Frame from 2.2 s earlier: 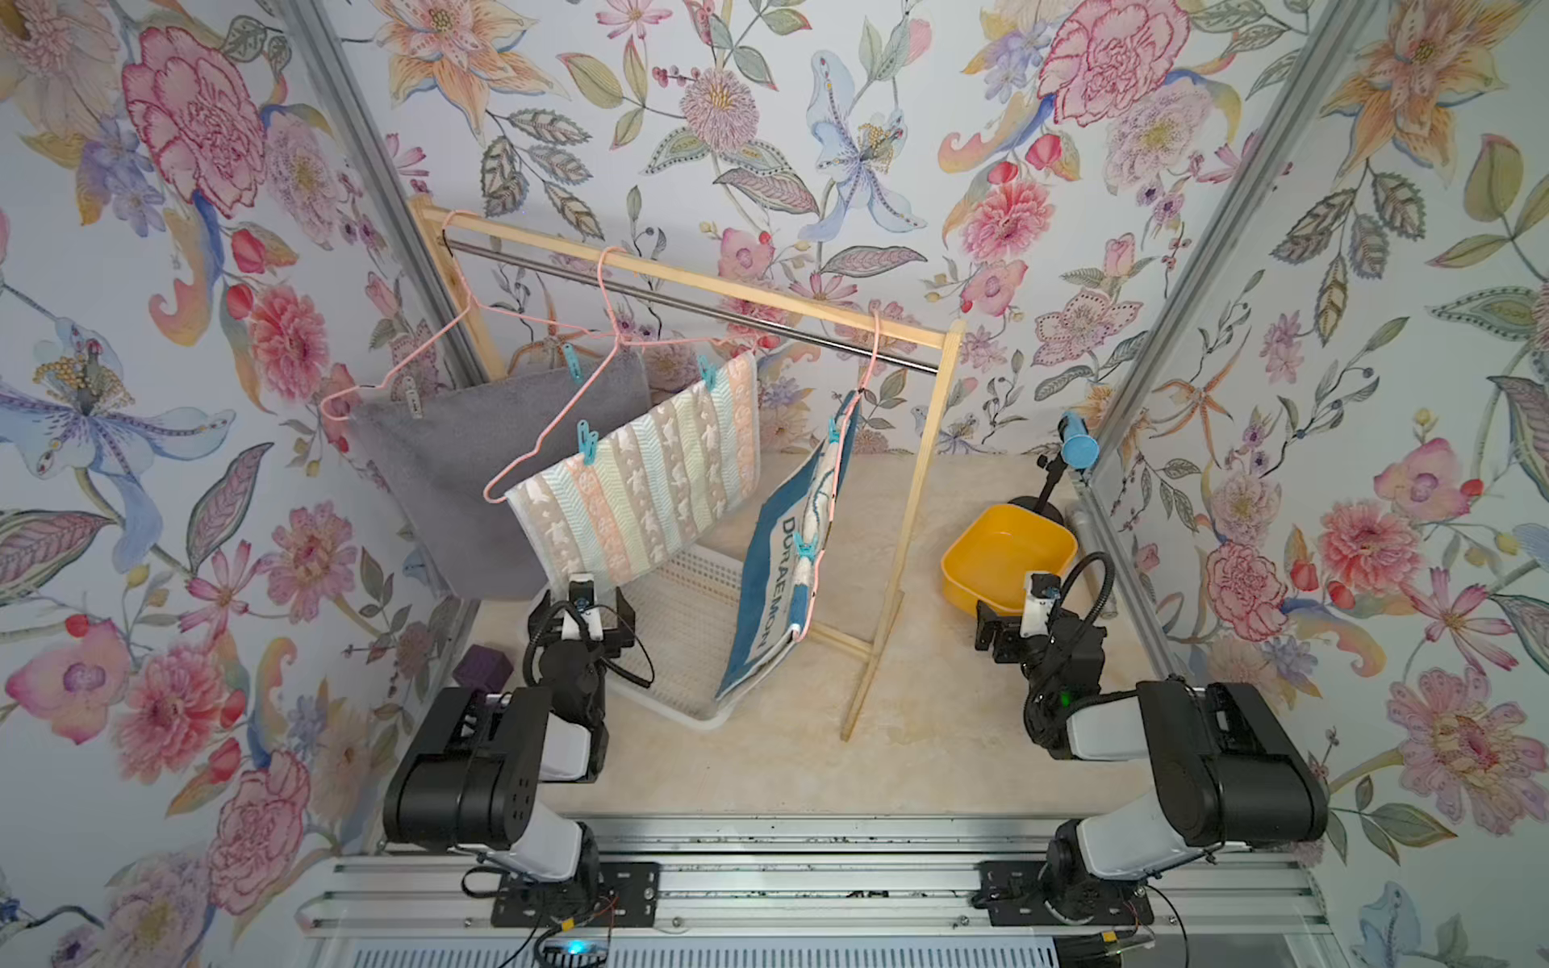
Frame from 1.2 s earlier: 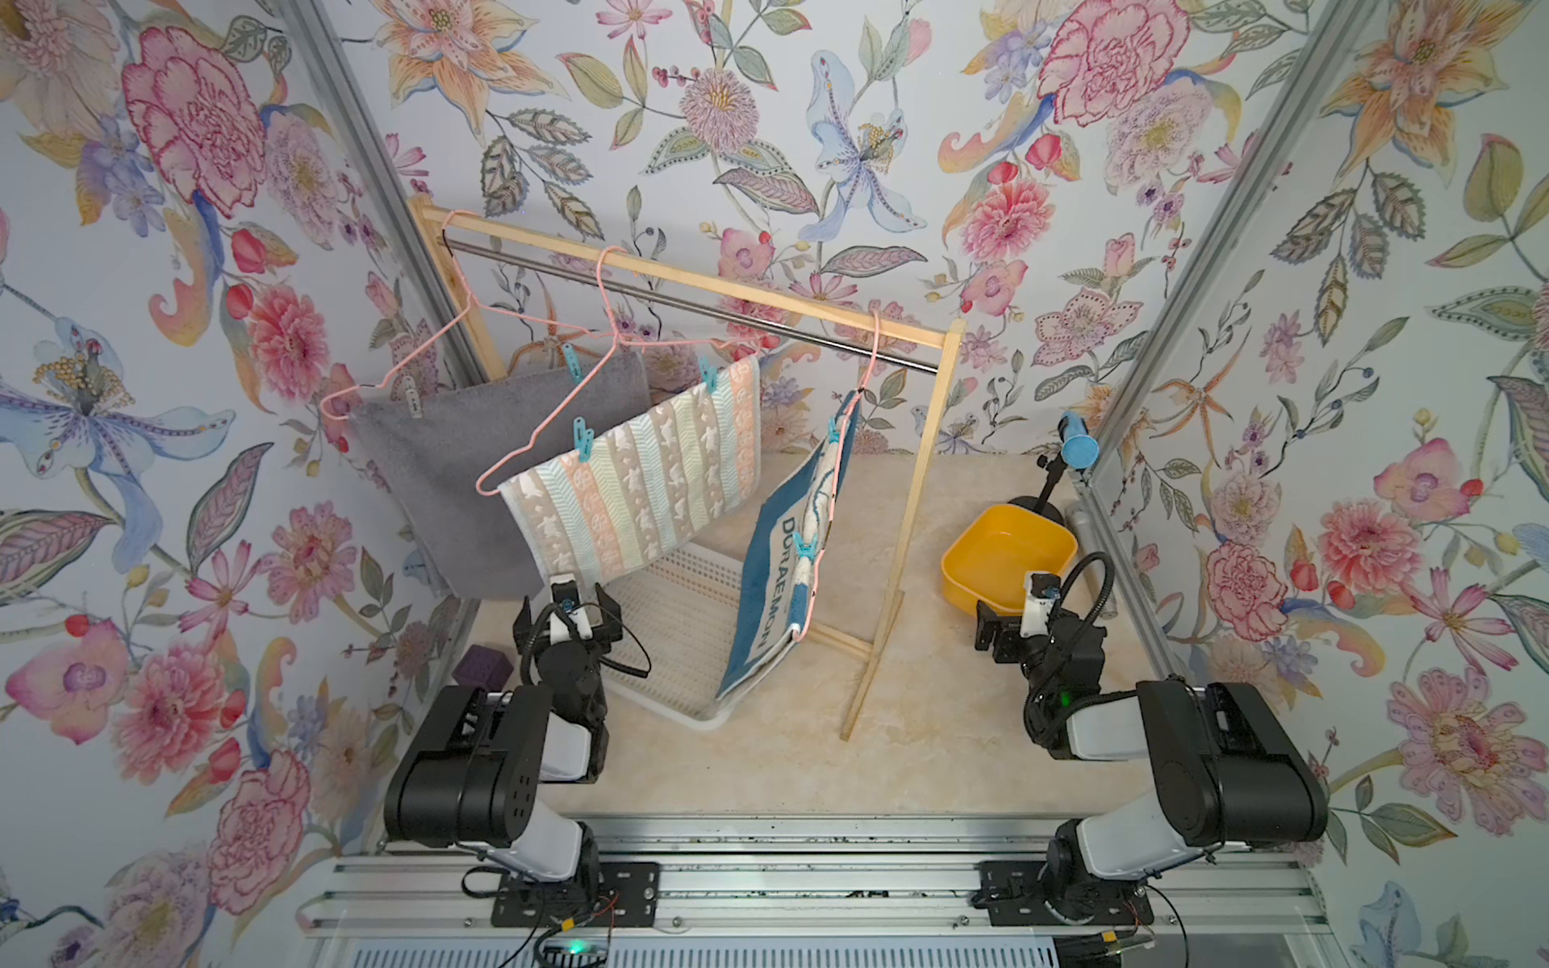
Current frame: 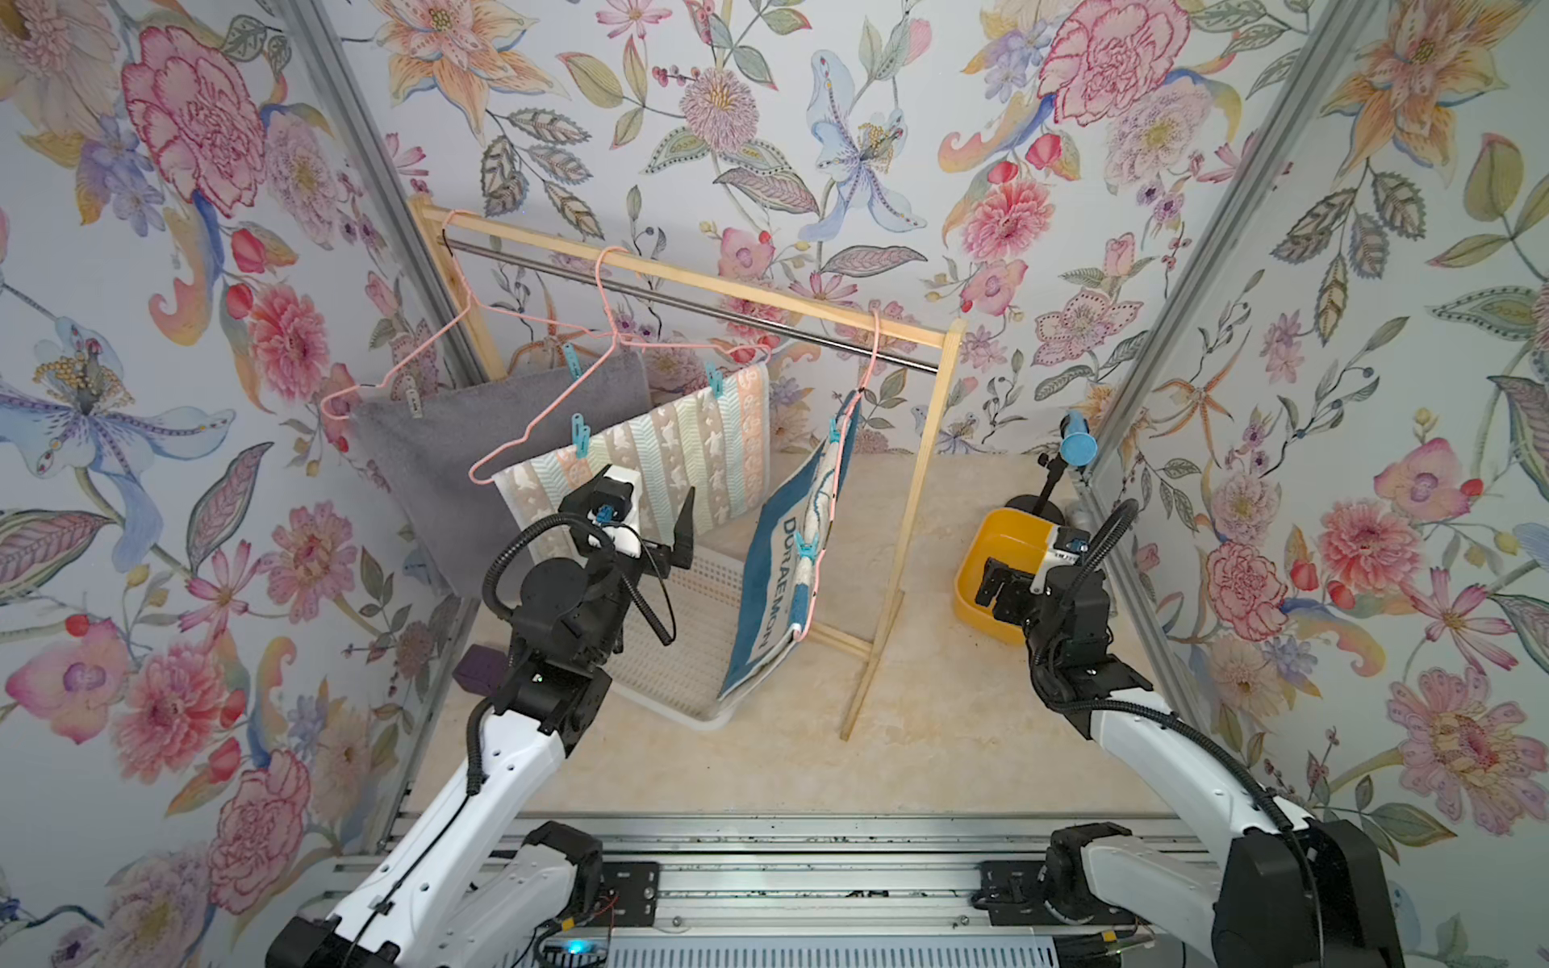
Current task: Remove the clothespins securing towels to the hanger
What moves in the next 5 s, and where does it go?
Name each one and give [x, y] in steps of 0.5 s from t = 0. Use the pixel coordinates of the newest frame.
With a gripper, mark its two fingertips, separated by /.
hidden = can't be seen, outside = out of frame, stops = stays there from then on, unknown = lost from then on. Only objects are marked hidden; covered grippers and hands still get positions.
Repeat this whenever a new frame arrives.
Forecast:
blue and cream towel: [787, 557] [787, 557] [787, 557] [787, 555] [791, 544] [794, 534] [789, 528] [772, 530] [760, 530] [750, 529] [741, 528]
pink hanger: [842, 455] [842, 455] [842, 454] [842, 445] [840, 420] [838, 395] [827, 376] [801, 368] [777, 365] [762, 365] [748, 363]
teal clothespin: [837, 436] [837, 436] hidden hidden hidden hidden [864, 402] [840, 404] [823, 407] [811, 408] [796, 404]
wooden clothes rack: [702, 436] [702, 436] [702, 436] [702, 436] [702, 436] [702, 436] [702, 436] [702, 436] [702, 436] [709, 414] [702, 394]
robot's left gripper: [617, 474]/[691, 489] [727, 388]/[802, 424] [810, 387]/[889, 412] [805, 414]/[871, 434] [832, 449]/[852, 456] [842, 406]/[844, 407] [818, 385]/[820, 386] [793, 378]/[796, 378] [769, 381]/[771, 382] [763, 393]/[765, 393] [739, 382]/[742, 383]
robot's right gripper: [989, 562]/[1051, 579] [953, 556]/[1006, 566] [942, 562]/[995, 572] [939, 563]/[992, 572] [938, 562]/[992, 570] [940, 561]/[996, 568] [931, 582]/[989, 578] [876, 648]/[930, 626] [873, 603]/[924, 607] [890, 547]/[933, 561] [875, 474]/[915, 487]

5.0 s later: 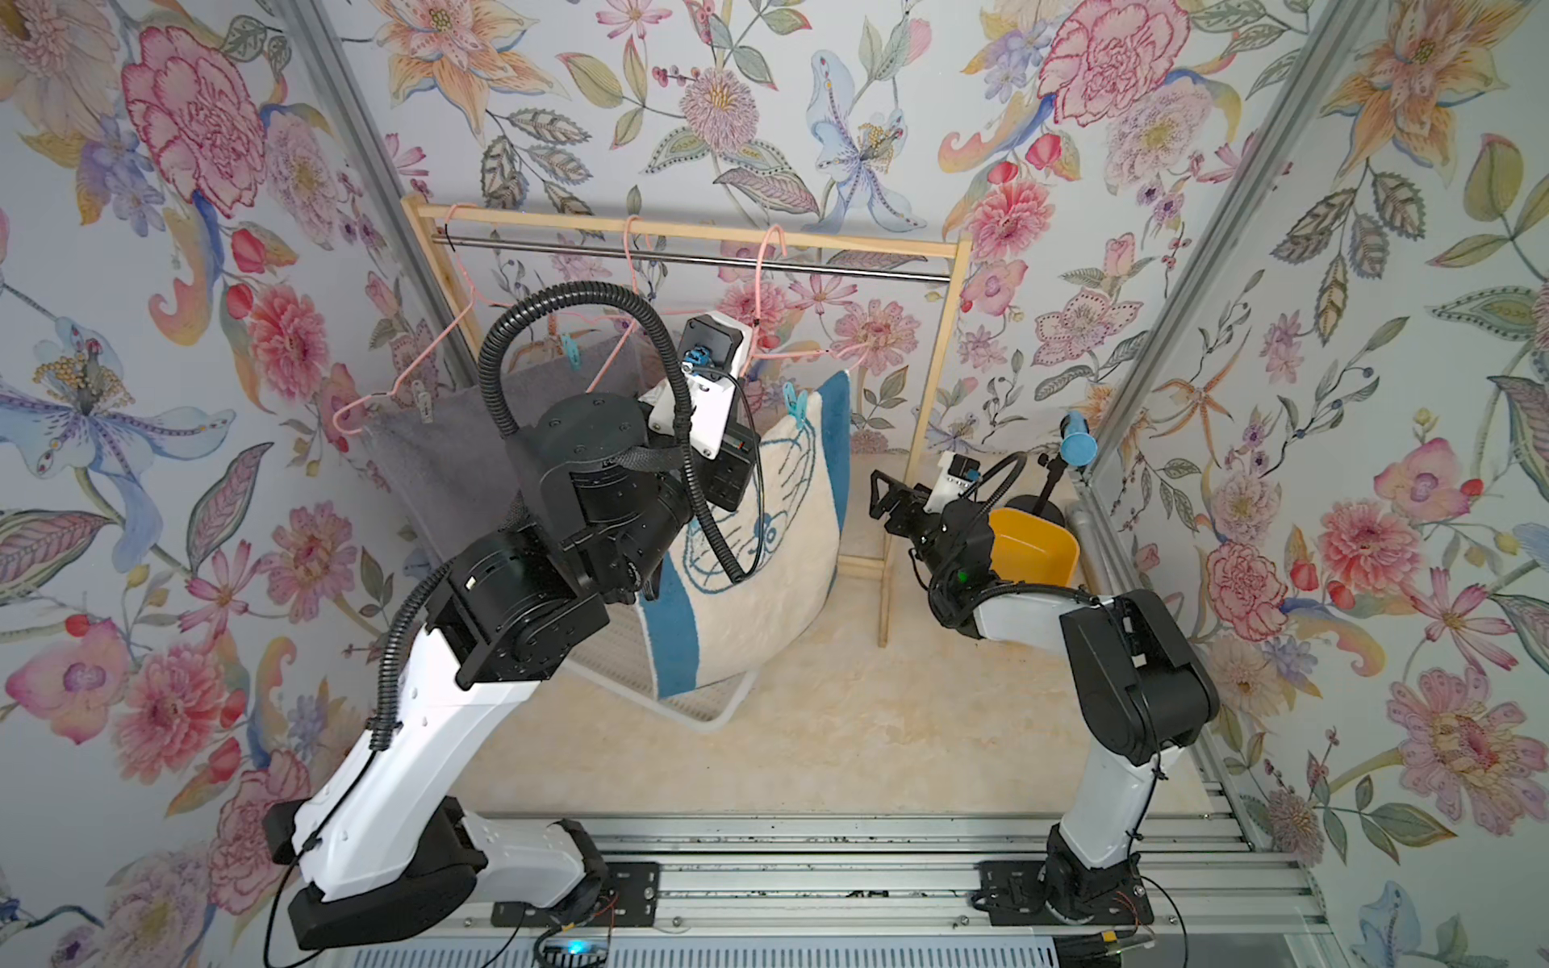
blue and cream towel: [741, 528] [687, 530] [658, 545] [649, 569] [649, 571] [662, 573] [689, 558] [718, 542] [747, 541] [777, 540] [784, 552]
pink hanger: [748, 363] [661, 351] [622, 366] [627, 409] [620, 421] [621, 418] [648, 417] [679, 421] [704, 438] [728, 455] [741, 474]
teal clothespin: [796, 404] [719, 382] [670, 396] [669, 433] [666, 433] [670, 430] [692, 421] [720, 415] [743, 424] [767, 433] [779, 455]
white plastic basket: [666, 629] [666, 629] [666, 629] [666, 629] [667, 629] [697, 636] [733, 620] [763, 600] [771, 599] stops
robot's left gripper: [739, 382]/[742, 383] [664, 364]/[666, 365] [613, 372]/[615, 372] [627, 413]/[629, 413] [621, 416]/[623, 417] [623, 414]/[625, 414] [639, 411]/[641, 411] [688, 407]/[690, 407] [741, 378]/[742, 378] [735, 442]/[737, 441] [721, 472]/[723, 472]
robot's right gripper: [875, 474]/[915, 487] [860, 436]/[898, 448] [867, 470]/[907, 478] [785, 592]/[832, 590] [746, 625]/[792, 625] [785, 595]/[803, 596] [849, 572]/[867, 576] [866, 572]/[884, 577] [876, 570]/[895, 575] [877, 570]/[895, 575] [863, 575]/[911, 583]

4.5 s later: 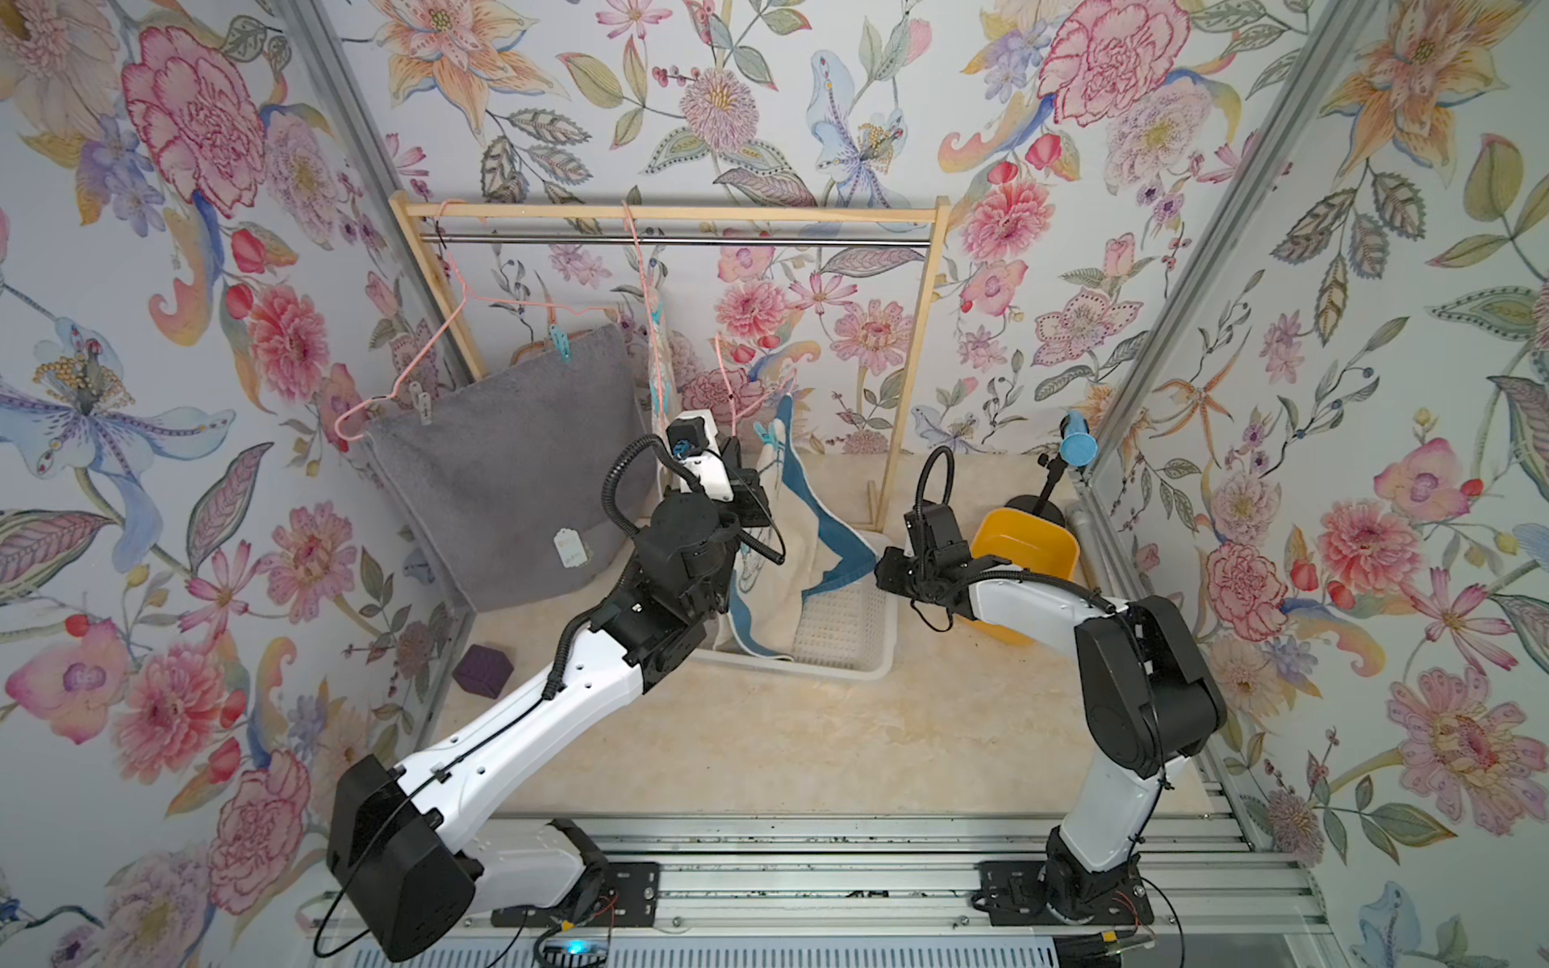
blue and cream towel: [777, 540] [784, 552] [790, 563] [795, 570] [796, 577] [798, 577] [801, 576] [800, 576] [799, 576] [804, 580] [812, 586]
pink hanger: [728, 455] [741, 474] [753, 492] [769, 510] [779, 522] [785, 527] [789, 530] [788, 529] [787, 528] [793, 529] [801, 532]
teal clothespin: [767, 433] [779, 455] [792, 475] [808, 493] [818, 511] hidden [846, 519] [847, 520] hidden hidden [876, 535]
robot's left gripper: [735, 442]/[737, 441] [721, 472]/[723, 472] [753, 491]/[754, 491] [762, 513]/[764, 513] [773, 536]/[774, 536] [775, 540]/[776, 540] [778, 547]/[779, 547] [777, 545]/[778, 546] [774, 544]/[775, 544] [775, 545]/[776, 545] [783, 554]/[784, 554]
robot's right gripper: [877, 570]/[895, 575] [863, 575]/[911, 583] [865, 562]/[907, 565] [816, 526]/[853, 529] [796, 518]/[839, 520] [816, 523]/[853, 526] [846, 541]/[871, 552] [812, 525]/[851, 531] [813, 525]/[856, 529] [844, 524]/[883, 532] [858, 540]/[888, 554]

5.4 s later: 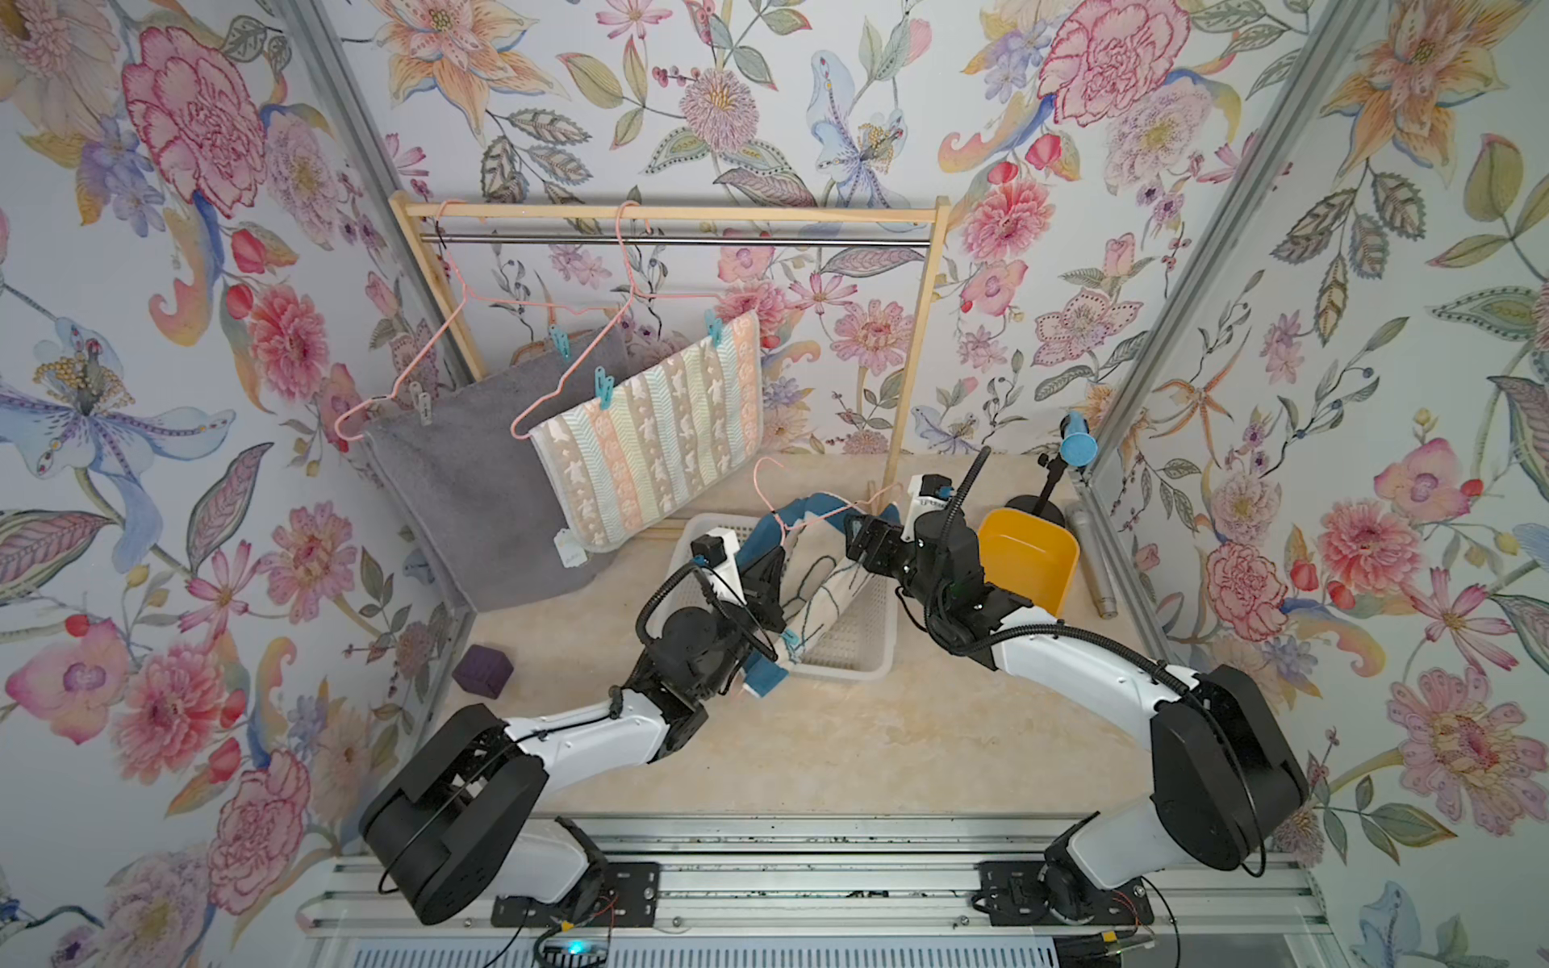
teal clothespin: hidden hidden hidden [859, 540] [854, 538] [852, 537] [852, 537] [852, 537] [852, 537] [854, 539] [897, 551]
robot's right gripper: [847, 518]/[891, 531] [847, 514]/[895, 522] [872, 529]/[913, 539] [898, 553]/[935, 567] [853, 527]/[890, 544] [837, 516]/[870, 534] [843, 519]/[869, 535] [850, 520]/[867, 532] [852, 526]/[858, 530] [866, 523]/[870, 526] [904, 535]/[908, 538]

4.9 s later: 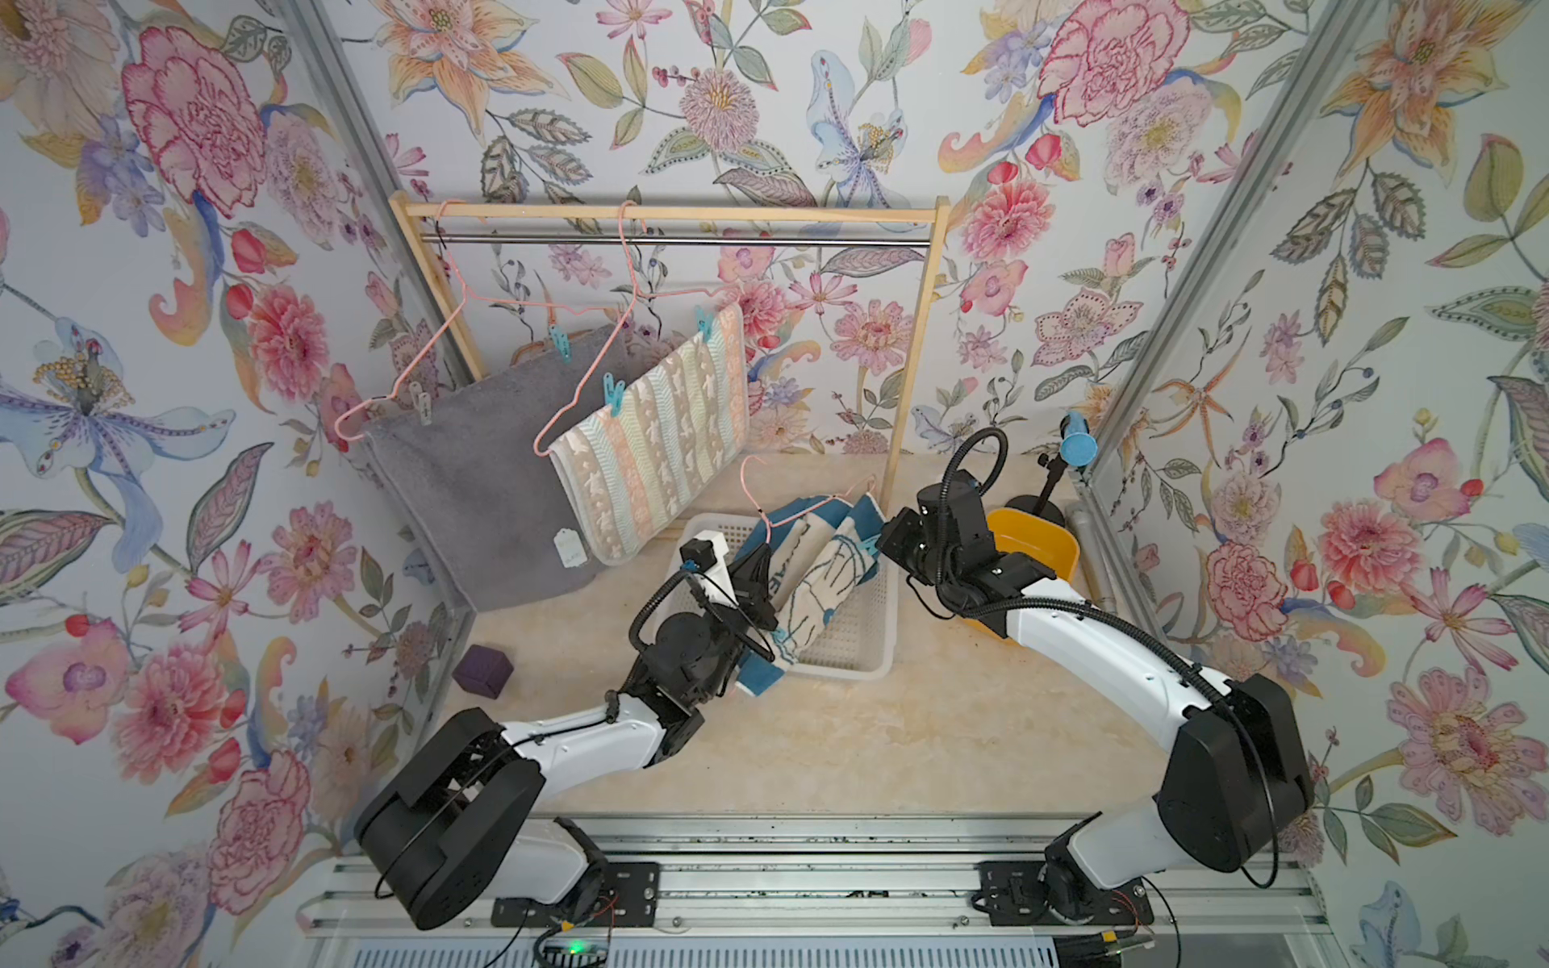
blue and cream towel: [806, 578] [806, 576] [806, 576] [806, 576] [806, 576] [804, 576] [772, 556] [767, 567] [765, 573] [756, 576] [741, 581]
pink hanger: [784, 530] [781, 530] [779, 530] [777, 530] [777, 530] [777, 530] [729, 476] [742, 486] [746, 487] [737, 485] [725, 488]
teal clothespin: [869, 544] [925, 557] hidden hidden [949, 583] hidden hidden hidden hidden hidden hidden
robot's left gripper: [765, 548]/[766, 548] [764, 547]/[765, 547] [763, 547]/[765, 547] [761, 547]/[763, 547] [761, 548]/[762, 548] [760, 547]/[761, 547] [727, 486]/[729, 487] [743, 493]/[744, 494] [735, 493]/[736, 494] [727, 487]/[728, 488] [716, 484]/[717, 485]
robot's right gripper: [885, 527]/[889, 530] [998, 552]/[1004, 556] [997, 579]/[1005, 582] [938, 567]/[947, 571] [941, 562]/[996, 578] [873, 559]/[923, 566] [814, 594]/[857, 599] [810, 597]/[854, 600] [844, 586]/[888, 588] [864, 617]/[895, 617] [854, 582]/[868, 578]

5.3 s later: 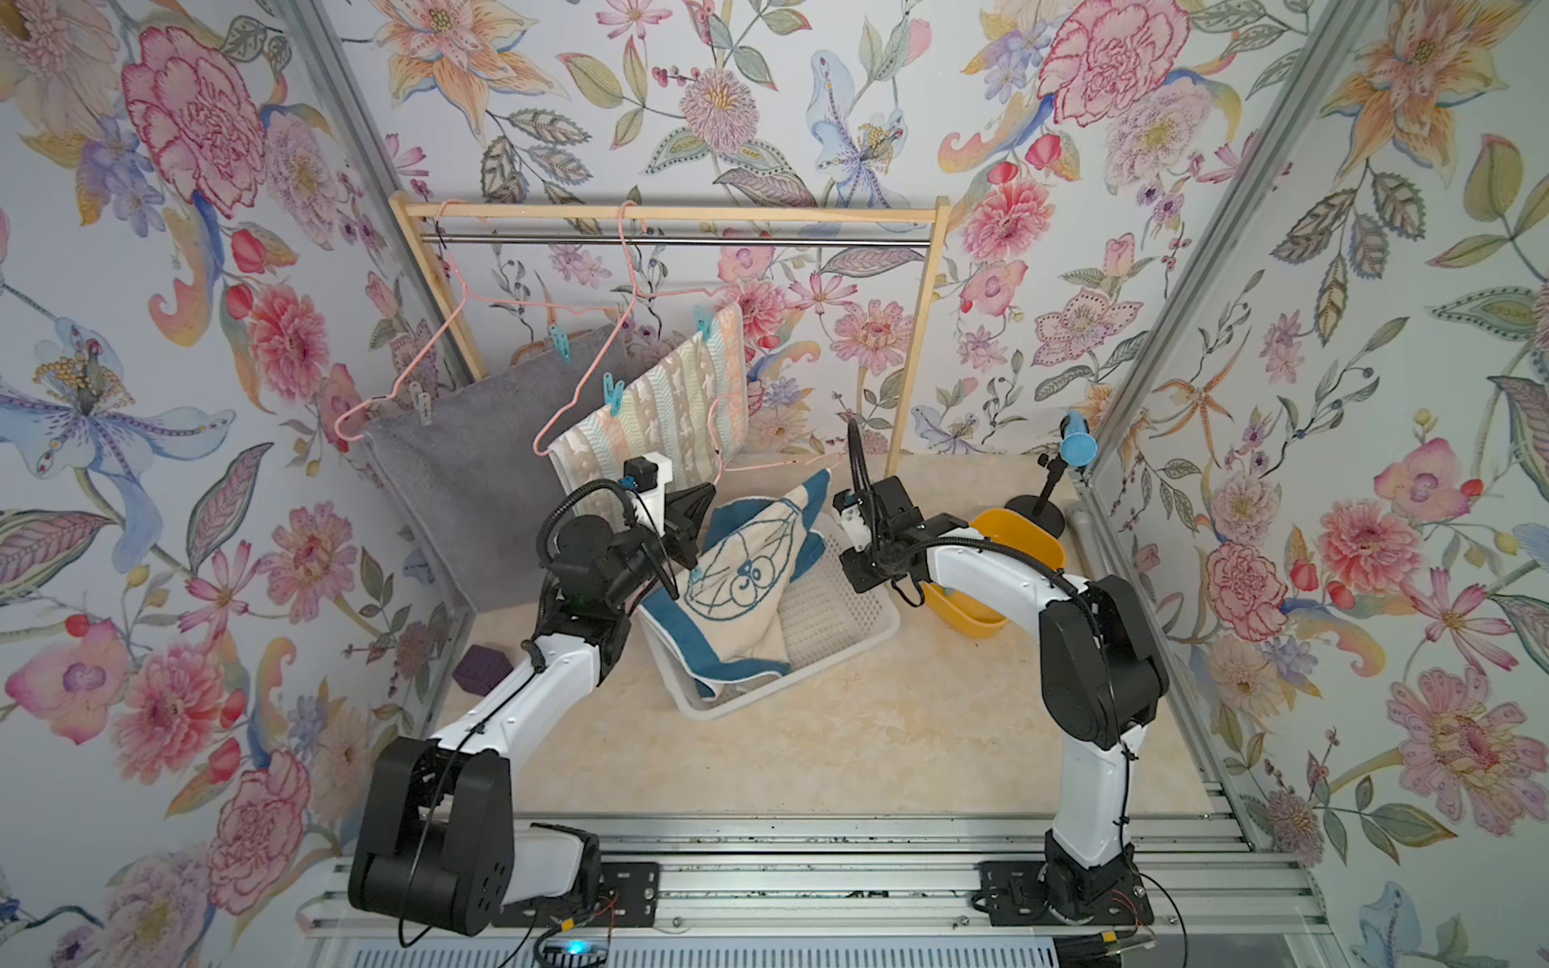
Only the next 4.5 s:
pink hanger: [719, 489] [708, 494] [698, 501] [692, 511] [704, 508] [709, 507] [715, 505] [719, 508] stops
white plastic basket: [762, 605] [753, 597] [745, 591] stops
robot's left gripper: [710, 489]/[712, 489] [697, 490]/[698, 490] [685, 505]/[686, 505] [682, 513]/[683, 513] [695, 515]/[696, 515] [696, 517]/[697, 517] [709, 517]/[710, 517] [711, 517]/[712, 517] [713, 532]/[714, 532] [717, 532]/[718, 532]
robot's right gripper: [846, 572]/[860, 565] [814, 531]/[824, 522] [808, 516]/[842, 487] [834, 556]/[893, 550] [826, 586]/[878, 610] [826, 584]/[848, 593] [832, 542]/[845, 545] [828, 521]/[856, 524] [809, 557]/[863, 557] [758, 611]/[812, 602]

